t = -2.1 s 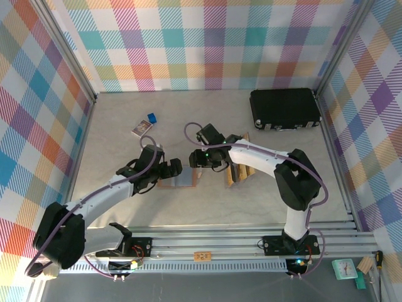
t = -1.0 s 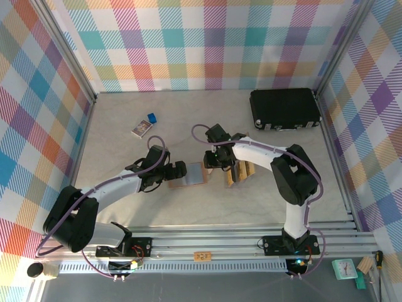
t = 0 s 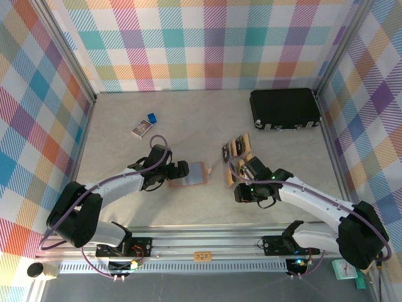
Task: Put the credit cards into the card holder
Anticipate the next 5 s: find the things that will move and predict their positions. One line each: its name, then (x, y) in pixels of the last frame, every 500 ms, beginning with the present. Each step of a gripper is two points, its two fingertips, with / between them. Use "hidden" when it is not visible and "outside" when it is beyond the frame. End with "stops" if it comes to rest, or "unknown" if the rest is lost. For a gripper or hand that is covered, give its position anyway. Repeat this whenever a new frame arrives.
clear tiered stand with cards: (239, 161) (238, 158) (236, 145) (236, 141) stops
black credit card: (234, 171) hidden hidden hidden hidden (231, 150) (232, 149) (227, 151) (215, 158) (201, 164) (191, 169)
gold credit card: (229, 176) (230, 173) hidden hidden hidden (227, 154) (227, 154) (227, 154) hidden hidden hidden
robot's left gripper: (165, 173)/(185, 169) (165, 172)/(185, 168) (165, 171)/(185, 167) (165, 171)/(185, 167) (164, 169)/(184, 165) (164, 169)/(184, 165) (164, 170)/(184, 166) (164, 170)/(183, 166) (157, 173)/(178, 169) (152, 178)/(173, 174) (150, 179)/(172, 175)
robot's right gripper: (237, 197)/(246, 196) (235, 185)/(242, 185) (225, 165)/(232, 165) (223, 146)/(231, 145) (224, 149)/(231, 147) (228, 149)/(231, 148) (230, 148)/(230, 148) (233, 137)/(234, 137) (219, 151)/(220, 151) (206, 161)/(207, 161) (194, 167)/(195, 167)

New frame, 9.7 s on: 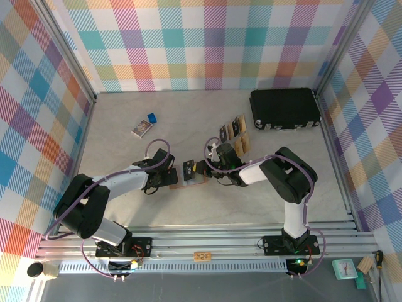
black credit card: (189, 171) (188, 172) (189, 173) (189, 174) (187, 175) (191, 176) (191, 176) (191, 176) (189, 176) (185, 176) (182, 178)
robot's right gripper: (194, 168)/(194, 169) (193, 171)/(193, 171) (194, 172)/(194, 172) (194, 173)/(194, 173) (190, 174)/(192, 175) (188, 170)/(198, 172) (197, 164)/(199, 164) (199, 170)/(200, 170) (196, 173)/(196, 172) (191, 173)/(192, 173) (188, 176)/(188, 175)

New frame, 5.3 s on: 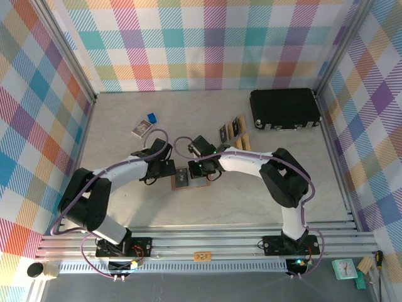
robot's left gripper: (147, 174)/(168, 170) (148, 171)/(169, 167) (149, 180)/(170, 176) (149, 182)/(170, 178) (149, 182)/(170, 178) (155, 178)/(176, 175) (164, 179)/(185, 176) (168, 178)/(189, 176) stops
robot's right gripper: (193, 173)/(194, 173) (196, 177)/(197, 177) (188, 172)/(189, 172) (187, 174)/(188, 174) (185, 174)/(185, 174) (200, 166)/(200, 166) (200, 168)/(200, 168) (198, 172)/(199, 172) (196, 172)/(197, 172) (195, 171)/(199, 171) (194, 168)/(201, 168)

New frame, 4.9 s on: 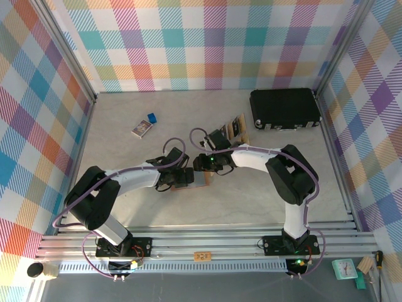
robot's left gripper: (167, 179)/(188, 177) (168, 179)/(187, 177) (167, 178)/(187, 177) (167, 178)/(187, 177) (165, 178)/(186, 176) (165, 178)/(186, 177) (164, 180)/(186, 179) (164, 181)/(184, 180) (164, 181)/(184, 180) (164, 181)/(184, 180) (154, 172)/(176, 169)
robot's right gripper: (195, 168)/(202, 168) (194, 171)/(200, 171) (193, 171)/(198, 171) (193, 172)/(198, 172) (197, 171)/(198, 171) (195, 172)/(196, 172) (194, 173)/(194, 173) (192, 170)/(197, 170) (192, 169)/(198, 170) (190, 171)/(196, 172) (182, 167)/(190, 168)

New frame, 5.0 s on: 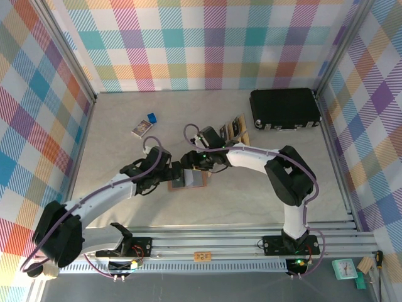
gold credit card: hidden hidden hidden (227, 154) (227, 154) (227, 154) (226, 154) (225, 153) (224, 151) (224, 161) (222, 162)
robot's left gripper: (154, 172)/(175, 168) (143, 174)/(164, 167) (145, 173)/(166, 166) (147, 176)/(168, 171) (149, 177)/(170, 171) (150, 178)/(170, 172) (150, 177)/(171, 171) (153, 177)/(173, 171) (160, 178)/(180, 174) (169, 175)/(189, 172) (165, 174)/(187, 172)
robot's right gripper: (181, 167)/(190, 168) (167, 174)/(176, 174) (172, 170)/(182, 170) (208, 147)/(218, 145) (223, 153)/(230, 150) (226, 152)/(232, 150) (226, 151)/(229, 151) (227, 146)/(227, 146) (225, 147)/(226, 147) (225, 160)/(226, 160) (224, 160)/(224, 160)

